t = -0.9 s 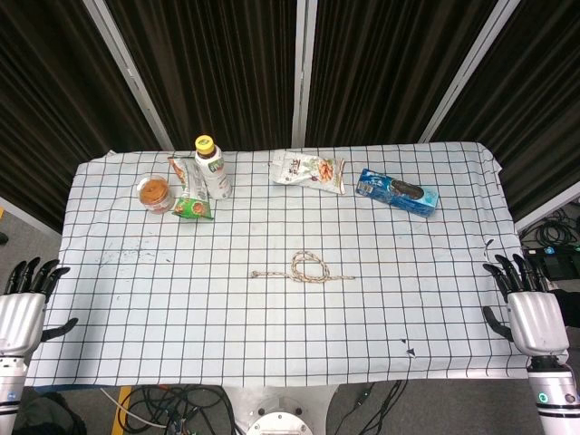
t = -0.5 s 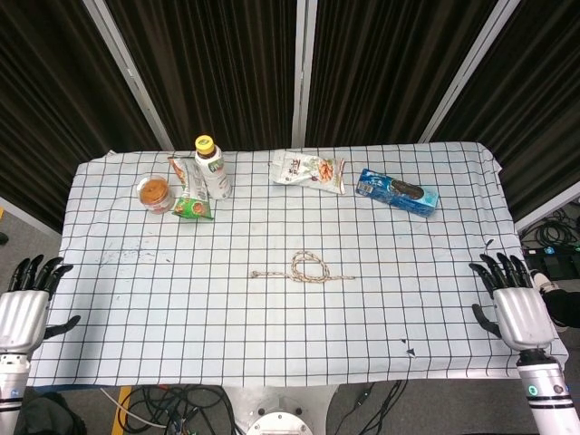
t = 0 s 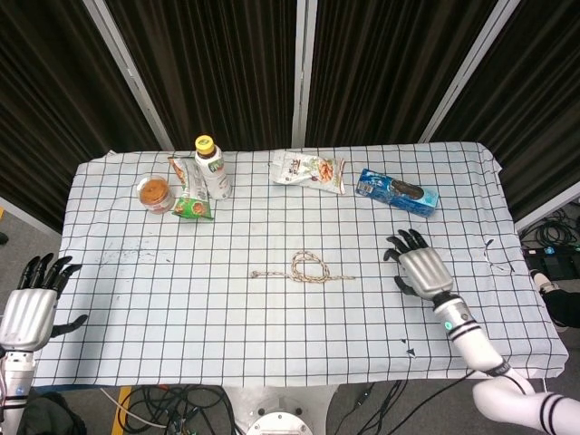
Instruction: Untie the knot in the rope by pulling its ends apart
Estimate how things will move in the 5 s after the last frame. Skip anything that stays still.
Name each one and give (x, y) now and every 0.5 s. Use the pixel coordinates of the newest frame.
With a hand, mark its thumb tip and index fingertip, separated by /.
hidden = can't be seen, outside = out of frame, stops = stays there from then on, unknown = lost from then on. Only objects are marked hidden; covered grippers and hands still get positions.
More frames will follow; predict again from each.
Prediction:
left robot hand: (87, 316)/(82, 266) (85, 317)/(80, 266) (84, 317)/(78, 266) (86, 315)/(82, 265) (106, 307)/(109, 257) (145, 299)/(159, 252) (202, 301)/(217, 265) (259, 295)/(268, 275) (273, 285)/(278, 272) (279, 279)/(282, 270) (276, 277)/(279, 271)
right robot hand: (396, 277)/(385, 260) (355, 277)/(348, 264) (348, 282)/(342, 274) (344, 279)/(339, 274) (344, 279)/(341, 274) (345, 277)/(343, 273) (353, 271)/(351, 266) stops

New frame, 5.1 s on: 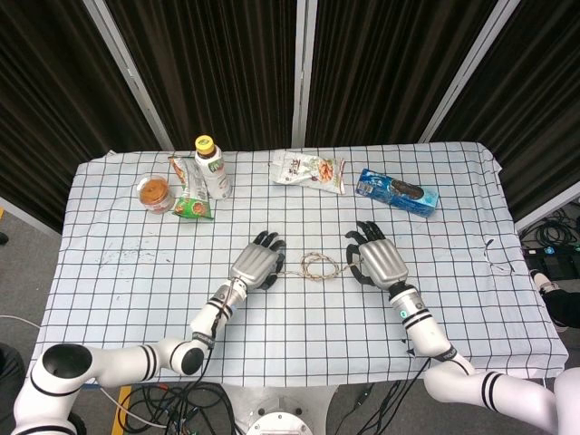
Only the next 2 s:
beige braided rope: (315, 268) (314, 268) (312, 255) (306, 269) (306, 275)
left robot hand: (275, 276)/(278, 271) (275, 275)/(277, 270) (215, 251)/(217, 246) (164, 265)/(167, 259) (167, 269)/(169, 264)
right robot hand: (352, 268)/(349, 263) (353, 267)/(351, 263) (398, 262)/(396, 256) (441, 265)/(440, 259) (444, 275)/(443, 269)

